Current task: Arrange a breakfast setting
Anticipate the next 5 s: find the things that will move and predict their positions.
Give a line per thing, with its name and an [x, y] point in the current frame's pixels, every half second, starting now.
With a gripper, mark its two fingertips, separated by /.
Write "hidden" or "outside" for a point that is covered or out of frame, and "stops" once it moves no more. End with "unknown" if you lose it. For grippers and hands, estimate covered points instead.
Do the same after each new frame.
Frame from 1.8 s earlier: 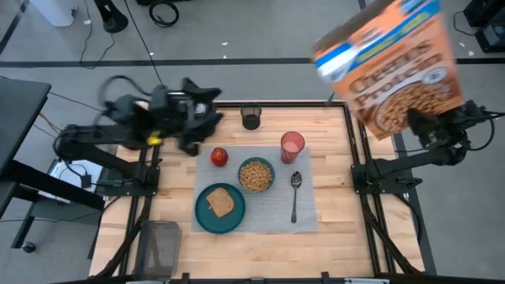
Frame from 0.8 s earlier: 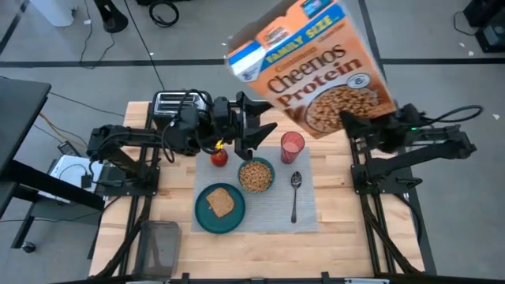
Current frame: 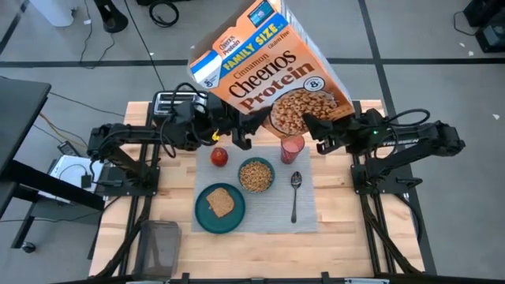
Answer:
orange Cheerios cereal box: [271, 67] [252, 65] [262, 86] [273, 108] [281, 125] [282, 124] [285, 124] [289, 125] [290, 125] [301, 117] [341, 92]
robot's left gripper: [269, 91]/[271, 105] [252, 86]/[254, 99] [254, 105]/[255, 119] [251, 116]/[251, 130] [269, 134]/[269, 147] [265, 131]/[266, 143] [266, 131]/[267, 144] [271, 133]/[272, 145] [271, 130]/[272, 143] [253, 114]/[257, 134] [212, 112]/[216, 128]
robot's right gripper: [302, 113]/[300, 100] [300, 128]/[300, 104] [314, 123]/[314, 97] [338, 112]/[340, 88] [319, 122]/[315, 97] [332, 124]/[324, 99] [318, 136]/[309, 110] [299, 132]/[293, 112] [297, 128]/[294, 116] [306, 117]/[306, 106] [337, 91]/[346, 84]

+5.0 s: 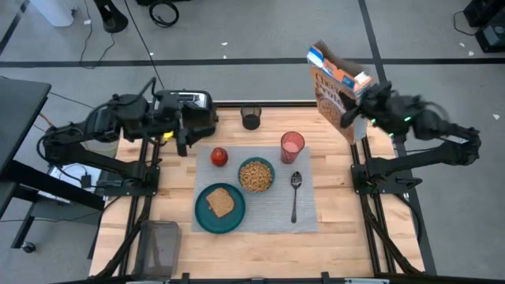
orange Cheerios cereal box: [341, 92] [338, 99] [335, 102] [332, 105] [333, 107] stops
robot's left gripper: [212, 112]/[216, 128] [211, 113]/[215, 128] [211, 113]/[215, 129] [211, 119]/[214, 135] [211, 130]/[213, 148] [220, 145]/[221, 162] [194, 176]/[200, 188] [200, 206]/[203, 215] [209, 206]/[211, 215] stops
robot's right gripper: [337, 91]/[346, 84] [330, 101]/[339, 98] [333, 99]/[342, 98] [331, 102]/[346, 98] [332, 101]/[348, 94] [340, 94]/[355, 84] [344, 85]/[356, 72] [338, 82]/[347, 67] [316, 77]/[326, 62] [310, 78]/[320, 62] [312, 77]/[322, 61]

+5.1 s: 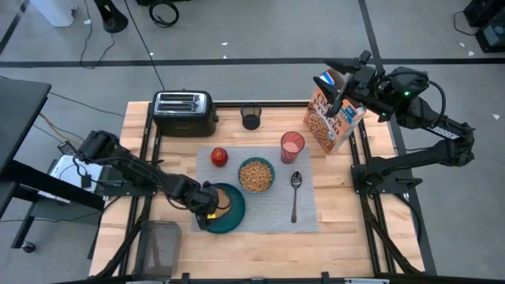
robot's left gripper: [206, 208]/[209, 216] [207, 206]/[211, 214] [205, 207]/[207, 215] [209, 207]/[209, 214] [206, 206]/[207, 213] [206, 207]/[206, 211] [206, 207]/[206, 210] [206, 208]/[206, 210] [205, 206]/[205, 208] [222, 202]/[222, 203] [261, 167]/[261, 168]

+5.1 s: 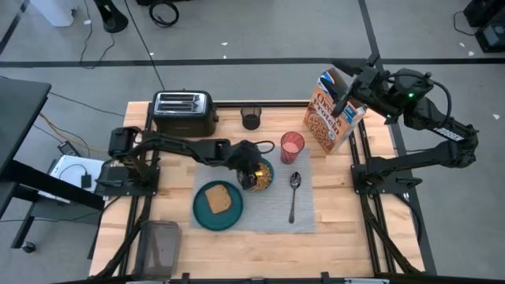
robot's left gripper: [260, 168]/[261, 169] [258, 167]/[259, 175] [234, 163]/[236, 171] [204, 171]/[207, 179] [205, 178]/[207, 186] [206, 177]/[209, 186] [207, 177]/[210, 185] [208, 177]/[211, 185] [237, 169]/[237, 176] [238, 151]/[238, 153] [237, 145]/[237, 147]
robot's right gripper: [319, 77]/[330, 61] [307, 87]/[316, 72] [299, 135]/[301, 119] [305, 202]/[306, 187] [307, 224]/[306, 210] [310, 221]/[309, 208] [310, 221]/[310, 207] [309, 222]/[308, 208] [304, 208]/[302, 195] [306, 177]/[306, 176] [317, 194]/[316, 192]

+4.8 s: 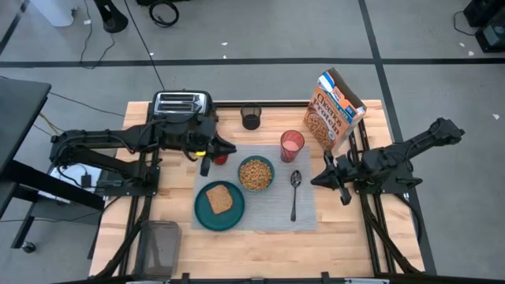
robot's left gripper: [237, 149]/[237, 152] [226, 149]/[225, 151] [199, 157]/[199, 159] [191, 164]/[190, 167] [195, 164]/[195, 167] [194, 170]/[194, 173] stops
robot's right gripper: [310, 181]/[309, 181] [311, 183]/[310, 181] [311, 171]/[310, 169] [313, 161]/[313, 159] [314, 161]/[314, 159] [312, 156]/[312, 154] [311, 164]/[311, 162] stops

